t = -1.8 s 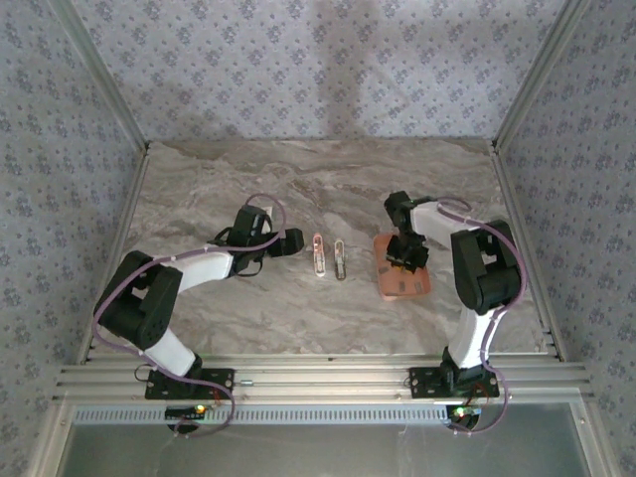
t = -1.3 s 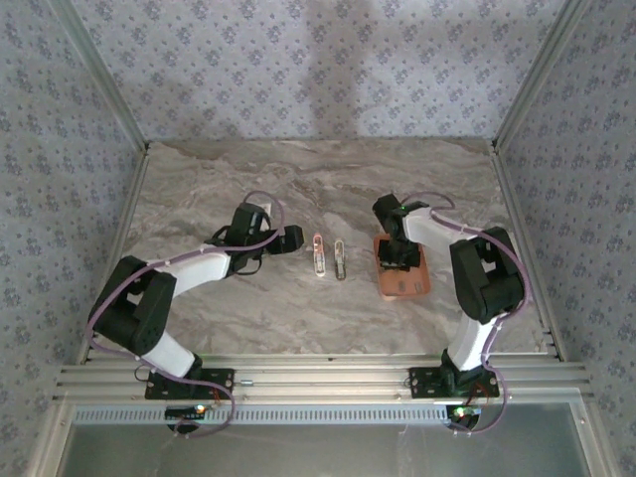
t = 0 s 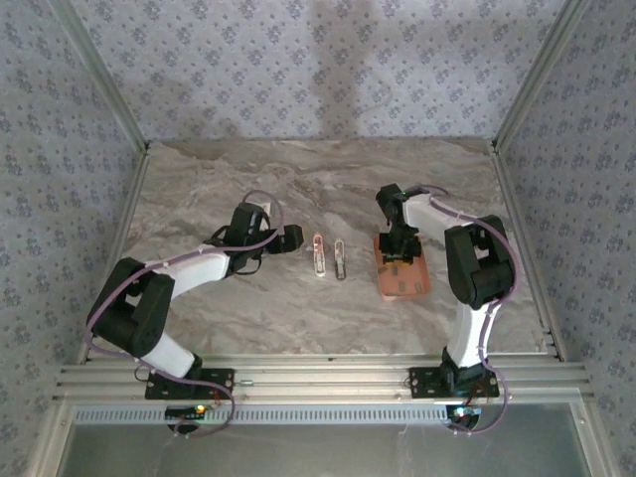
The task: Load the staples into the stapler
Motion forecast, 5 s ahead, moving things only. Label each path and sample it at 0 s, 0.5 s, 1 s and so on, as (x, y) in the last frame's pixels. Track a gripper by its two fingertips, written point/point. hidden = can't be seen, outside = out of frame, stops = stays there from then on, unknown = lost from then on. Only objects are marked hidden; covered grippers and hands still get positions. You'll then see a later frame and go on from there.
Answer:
robot's left gripper: (271, 238)/(299, 234) (271, 238)/(299, 234) (270, 238)/(298, 234) (259, 236)/(288, 232) (251, 247)/(280, 244) (248, 248)/(278, 245) stops
robot's right gripper: (392, 264)/(400, 264) (392, 267)/(400, 268) (394, 268)/(399, 268) (386, 261)/(391, 261) (339, 253)/(344, 252) (316, 252)/(321, 252) (316, 255)/(320, 255) (316, 257)/(320, 256) (318, 262)/(323, 262) (320, 263)/(324, 263) (321, 264)/(329, 264)

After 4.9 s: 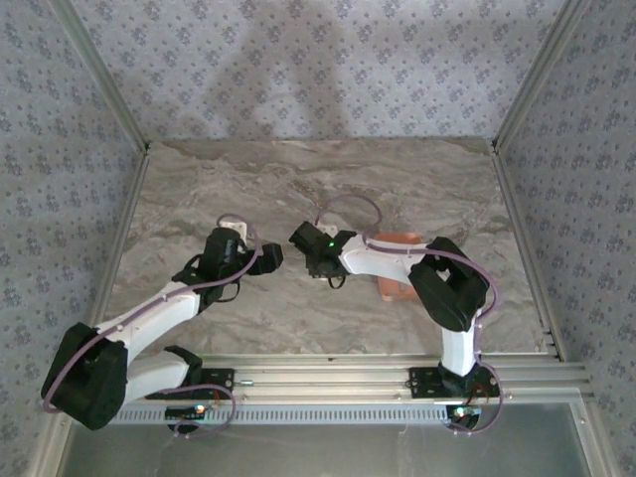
robot's left gripper: (248, 253)/(278, 250) (264, 247)/(291, 247) (265, 249)/(287, 244) (249, 257)/(270, 248) (250, 256)/(270, 247) (256, 254)/(273, 246) (267, 254)/(282, 247) stops
robot's right gripper: (320, 265)/(329, 265) (329, 249)/(340, 249) (316, 257)/(324, 257) (315, 267)/(322, 266) (319, 269)/(325, 268) (318, 269)/(323, 268) (312, 260)/(318, 260) (314, 264)/(324, 264) (314, 267)/(323, 266) (317, 267)/(323, 267) (322, 267)/(324, 266)

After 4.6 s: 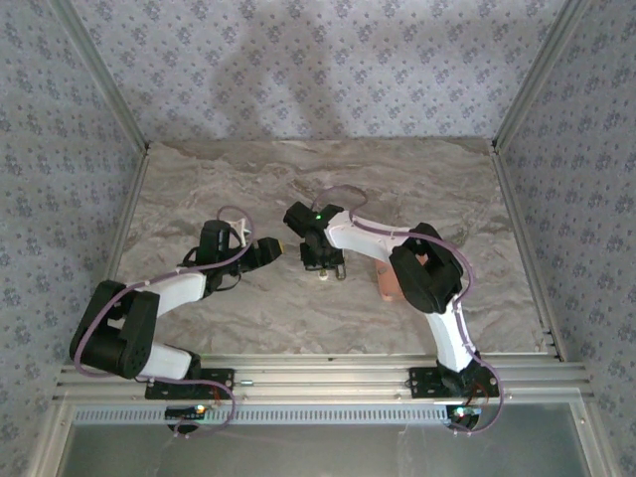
robot's left gripper: (267, 255)/(282, 247) (267, 255)/(282, 248) (267, 254)/(282, 247) (262, 254)/(278, 248) (248, 257)/(266, 252) (246, 263)/(264, 258) (244, 269)/(262, 264) stops
robot's right gripper: (319, 267)/(324, 267) (323, 266)/(324, 266) (324, 263)/(325, 263) (334, 268)/(335, 267) (352, 296)/(354, 295) (354, 304)/(356, 303) (350, 309)/(353, 307) (344, 313)/(349, 309) (335, 309)/(344, 305) (343, 310)/(354, 307) (344, 310)/(354, 308)

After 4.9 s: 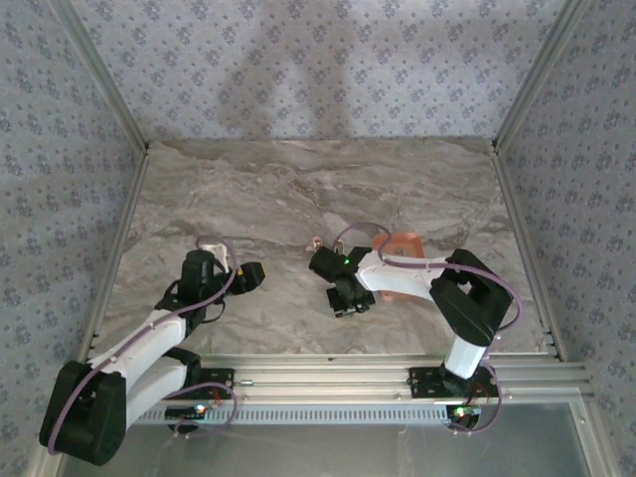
robot's right gripper: (344, 311)/(354, 308) (345, 307)/(353, 305) (345, 308)/(353, 306) (346, 308)/(352, 307) (349, 302)/(353, 302) (337, 280)/(342, 280) (324, 261)/(328, 261) stops

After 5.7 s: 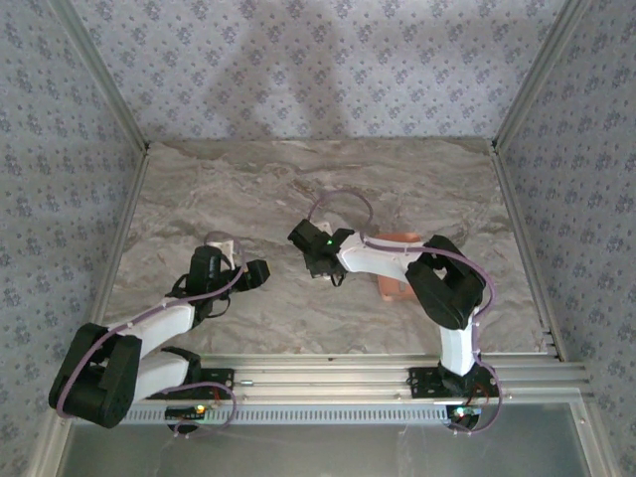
robot's left gripper: (248, 272)/(267, 267) (248, 272)/(267, 267) (248, 272)/(267, 267) (248, 272)/(267, 267) (250, 266)/(270, 262) (297, 239)/(311, 241) (327, 235)/(337, 240) (332, 243)/(339, 248) (335, 261)/(340, 265) (337, 270)/(340, 274) (339, 271)/(342, 275)
robot's right gripper: (324, 262)/(327, 261) (325, 264)/(329, 264) (326, 265)/(329, 264) (325, 267)/(332, 265) (334, 257)/(344, 256) (358, 267)/(367, 269) (371, 262)/(380, 265) stops

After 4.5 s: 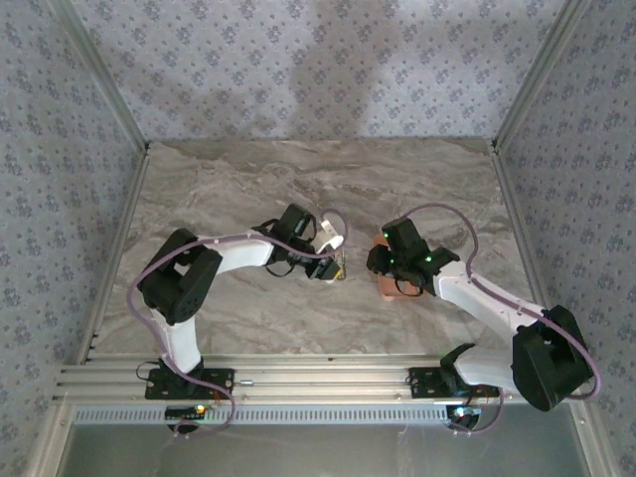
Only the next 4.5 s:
robot's left gripper: (337, 270)/(340, 274) (339, 271)/(342, 275) (334, 268)/(340, 274) (318, 262)/(326, 261) (319, 277)/(329, 273) (318, 280)/(327, 277) stops

